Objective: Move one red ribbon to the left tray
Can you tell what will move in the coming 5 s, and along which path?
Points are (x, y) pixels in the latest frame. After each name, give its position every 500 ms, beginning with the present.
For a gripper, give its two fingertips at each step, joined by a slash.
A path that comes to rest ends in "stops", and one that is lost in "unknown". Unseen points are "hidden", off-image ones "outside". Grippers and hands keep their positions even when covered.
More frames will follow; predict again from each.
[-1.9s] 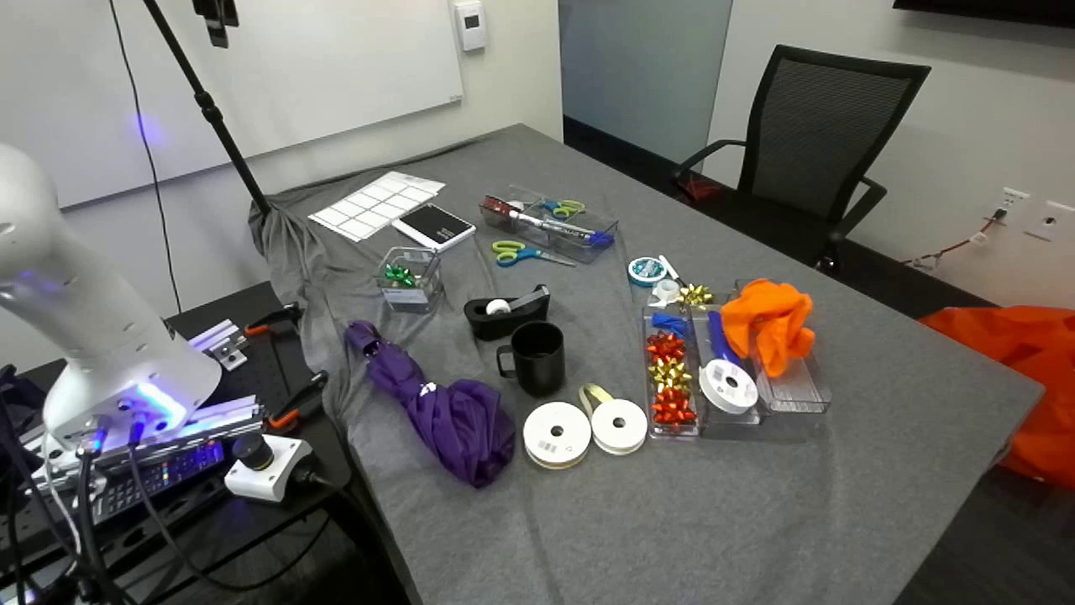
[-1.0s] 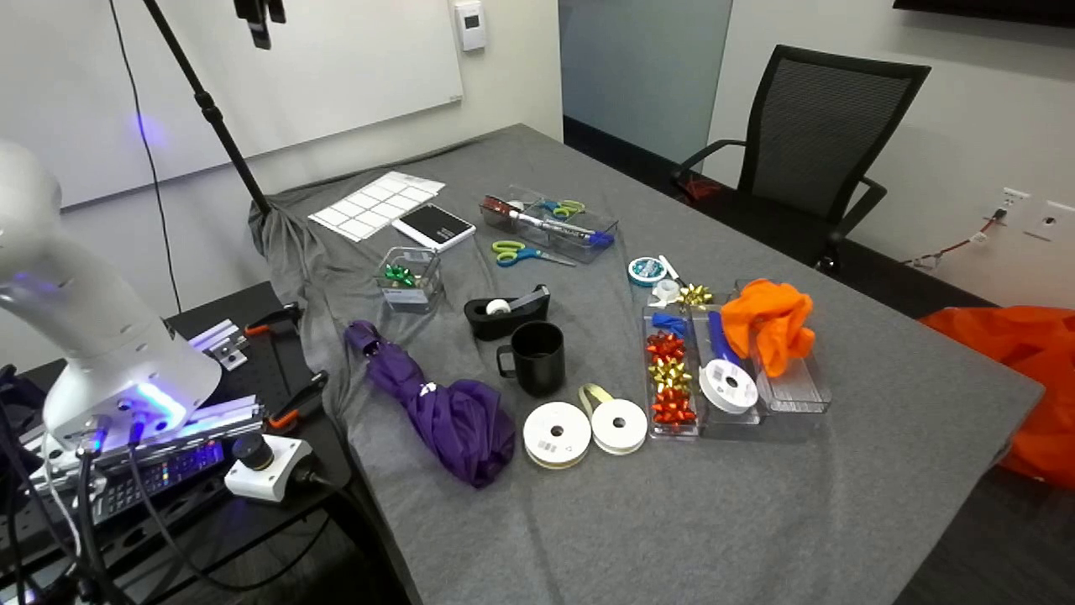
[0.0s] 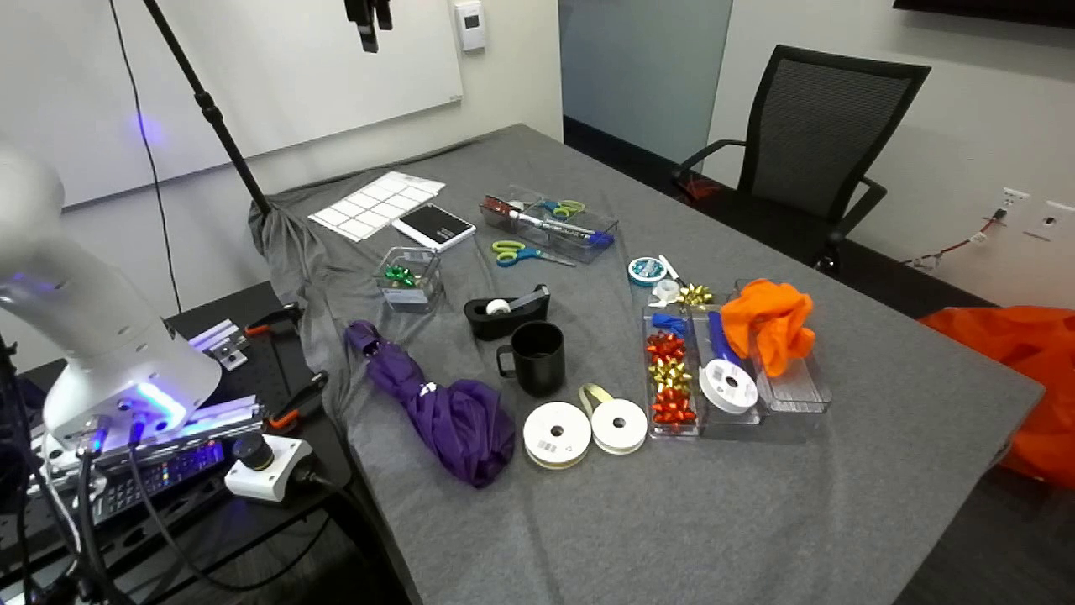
gripper: (375, 48)/(388, 28) (375, 49)/(387, 29) (409, 100)/(420, 78) (468, 143)/(475, 118) (502, 156)/(504, 134) (508, 160)/(510, 138) (577, 239)/(573, 210) (616, 283)/(610, 252) (647, 293)/(637, 264) (647, 296)/(637, 266) (652, 334)/(645, 302)

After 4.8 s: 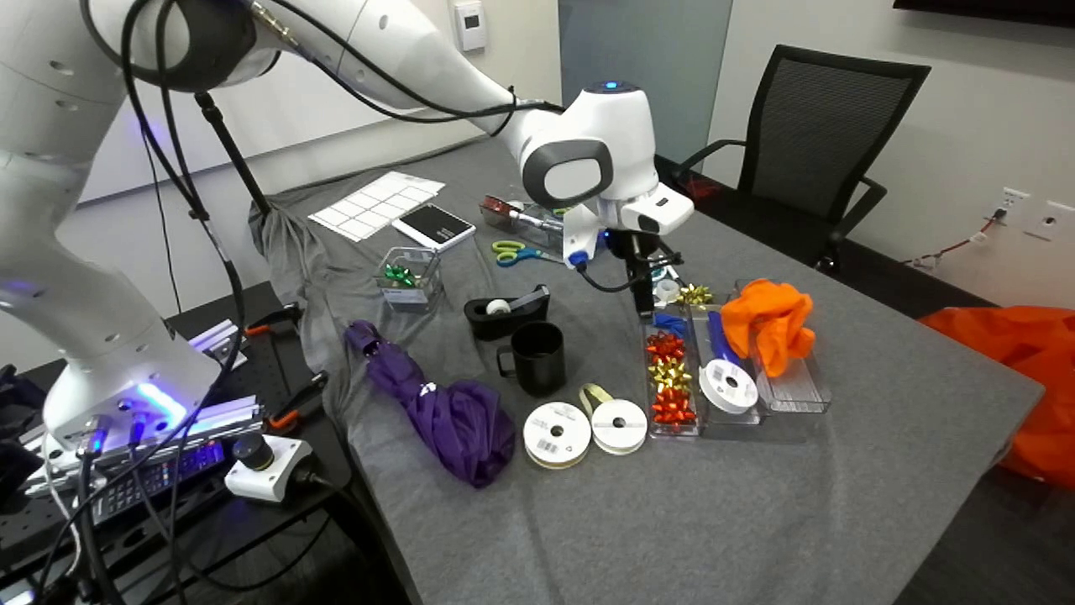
red gift bow: (665, 348) (665, 348) (666, 350) (667, 349) (669, 342) (666, 318) (649, 296) (631, 296) (614, 296) (570, 289) (523, 280)
gripper: (648, 320)/(640, 289) (658, 343)/(653, 310) (666, 354)/(664, 321) (672, 357)/(671, 340) (678, 346)/(678, 345) (678, 324)/(678, 323) (653, 296)/(653, 295) (647, 297)/(646, 296) (624, 300)/(624, 299) (576, 281)/(576, 280) (515, 268)/(514, 268)

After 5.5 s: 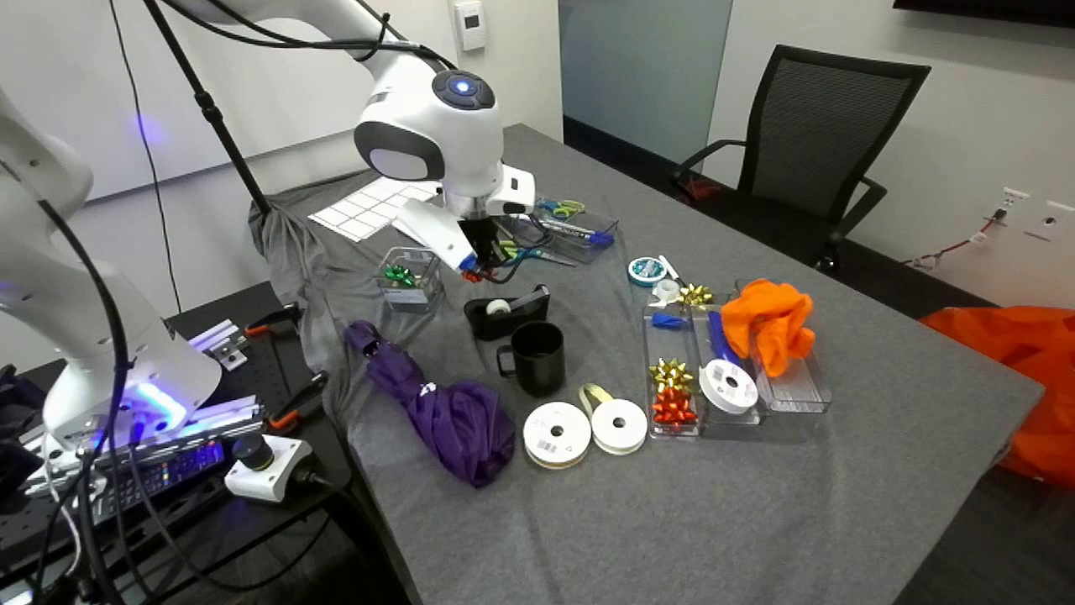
red gift bow: (479, 272) (469, 266) (441, 264) (412, 263) (398, 264) stops
gripper: (483, 271)/(482, 271) (475, 267)/(474, 266) (433, 256)/(432, 256) (406, 257)/(405, 257) (408, 263)/(395, 259) (419, 266)/(386, 252) (425, 265)/(386, 247) (447, 259)/(406, 242) (478, 262)/(441, 241) (476, 262)/(440, 240) (492, 243)/(469, 209)

